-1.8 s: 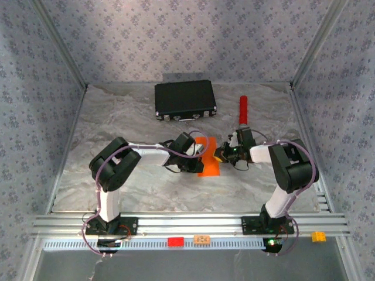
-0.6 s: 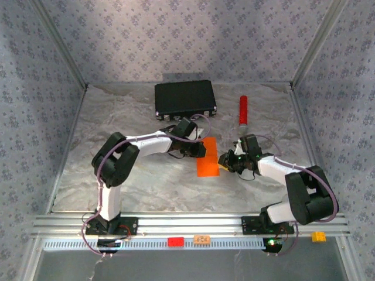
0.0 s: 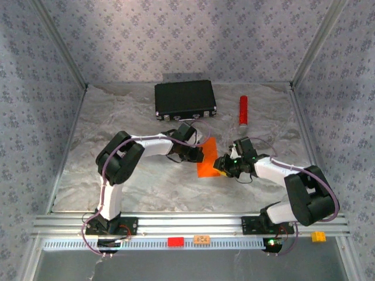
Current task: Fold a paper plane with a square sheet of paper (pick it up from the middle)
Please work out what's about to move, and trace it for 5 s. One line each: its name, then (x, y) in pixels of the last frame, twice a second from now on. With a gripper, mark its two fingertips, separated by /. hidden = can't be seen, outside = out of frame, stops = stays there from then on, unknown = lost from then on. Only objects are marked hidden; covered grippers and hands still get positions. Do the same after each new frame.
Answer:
orange sheet of paper: (207, 157) (207, 158) (207, 158) (207, 158) (207, 158) (207, 158) (207, 158) (213, 155) (225, 152) (221, 154) (209, 157)
robot's left gripper: (202, 161)/(202, 161) (202, 162)/(202, 162) (202, 162)/(202, 162) (202, 162)/(202, 162) (202, 162)/(202, 162) (202, 162)/(202, 162) (201, 163)/(202, 163) (194, 155)/(198, 156) (177, 145)/(188, 146) (148, 142)/(168, 139) (136, 144)/(156, 139)
robot's right gripper: (214, 167)/(218, 171) (213, 170)/(219, 173) (210, 163)/(216, 168) (211, 157)/(216, 162) (212, 157)/(215, 160) (213, 158)/(214, 159) (213, 158)/(214, 159) (219, 153)/(220, 153) (226, 146)/(227, 146) (221, 149)/(222, 149) (196, 157)/(202, 156)

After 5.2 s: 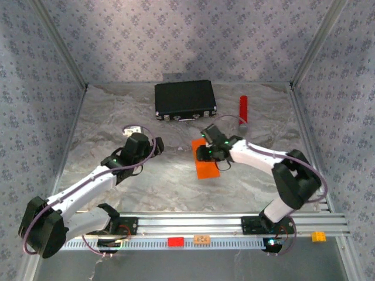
robot's left gripper: (138, 147)/(158, 141) (160, 152)/(177, 148) (176, 156)/(191, 153) (187, 158)/(197, 155) (192, 160)/(198, 157) stops
robot's right gripper: (200, 156)/(208, 156) (214, 157)/(217, 158) (211, 158)/(213, 159) stops

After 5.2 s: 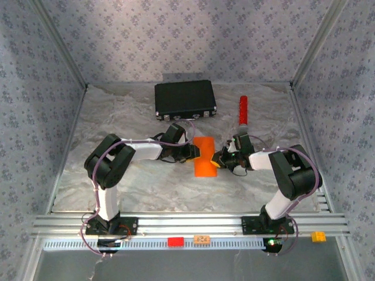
robot's left gripper: (194, 159)/(200, 156) (194, 158)/(200, 156) (195, 158)/(201, 155) (196, 156)/(201, 154) (196, 154)/(201, 151) (195, 152)/(201, 149) (195, 155)/(199, 152) (197, 155)/(198, 155) (192, 158)/(192, 158) stops
robot's right gripper: (211, 161)/(211, 161) (211, 161)/(211, 161) (211, 161)/(211, 161) (211, 160)/(211, 161) (211, 160)/(211, 161) (211, 160)/(211, 161) (211, 160)/(211, 161) (211, 160)/(212, 161) (210, 153)/(216, 157) (196, 164)/(204, 160) (186, 178)/(191, 169)

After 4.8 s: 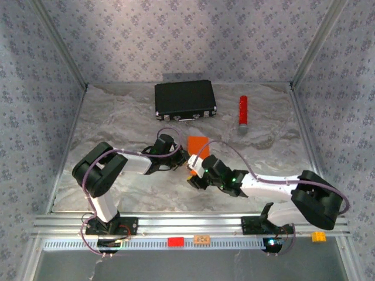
orange sheet of paper: (199, 156) (199, 156) (199, 156) (199, 156) (199, 156) (198, 157) (196, 158) (195, 160) stops
robot's left gripper: (190, 158)/(190, 158) (190, 158)/(190, 158) (190, 158)/(190, 158) (190, 158)/(190, 158) (190, 158)/(190, 158) (182, 158)/(190, 152) (175, 152)/(185, 147) (186, 145)/(191, 143) (191, 152)/(194, 151) stops
robot's right gripper: (189, 177)/(195, 169) (186, 176)/(191, 167) (192, 174)/(194, 170) (192, 172)/(194, 170) (193, 170)/(194, 170) (193, 172)/(194, 172) (191, 169)/(191, 169) (190, 171)/(190, 171) (190, 172)/(190, 172) (194, 171)/(194, 171) (198, 167)/(198, 167)

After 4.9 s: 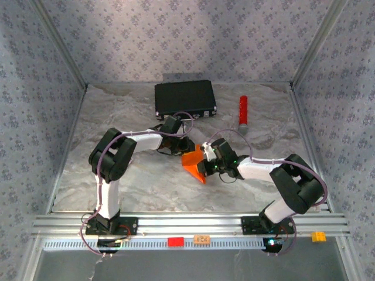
robot's left gripper: (191, 152)/(194, 151) (191, 152)/(194, 151) (191, 152)/(194, 151) (191, 152)/(194, 151) (191, 152)/(194, 151) (191, 152)/(194, 151) (192, 152)/(195, 150) (191, 146)/(195, 145) (191, 160)/(191, 160) (193, 164)/(193, 164) (194, 165)/(194, 165)

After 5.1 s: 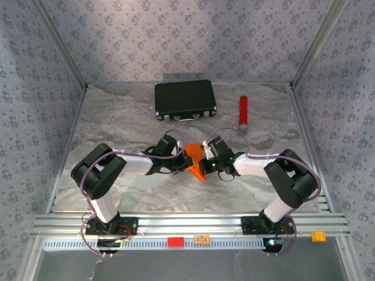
robot's right gripper: (200, 166)/(200, 166) (200, 166)/(201, 166) (200, 160)/(204, 160) (192, 174)/(193, 174) (195, 176)/(195, 176) (195, 176)/(196, 175) (196, 179)/(197, 179) (203, 184)/(204, 184) (195, 171)/(196, 171) (198, 178)/(199, 178) (198, 178)/(199, 178)

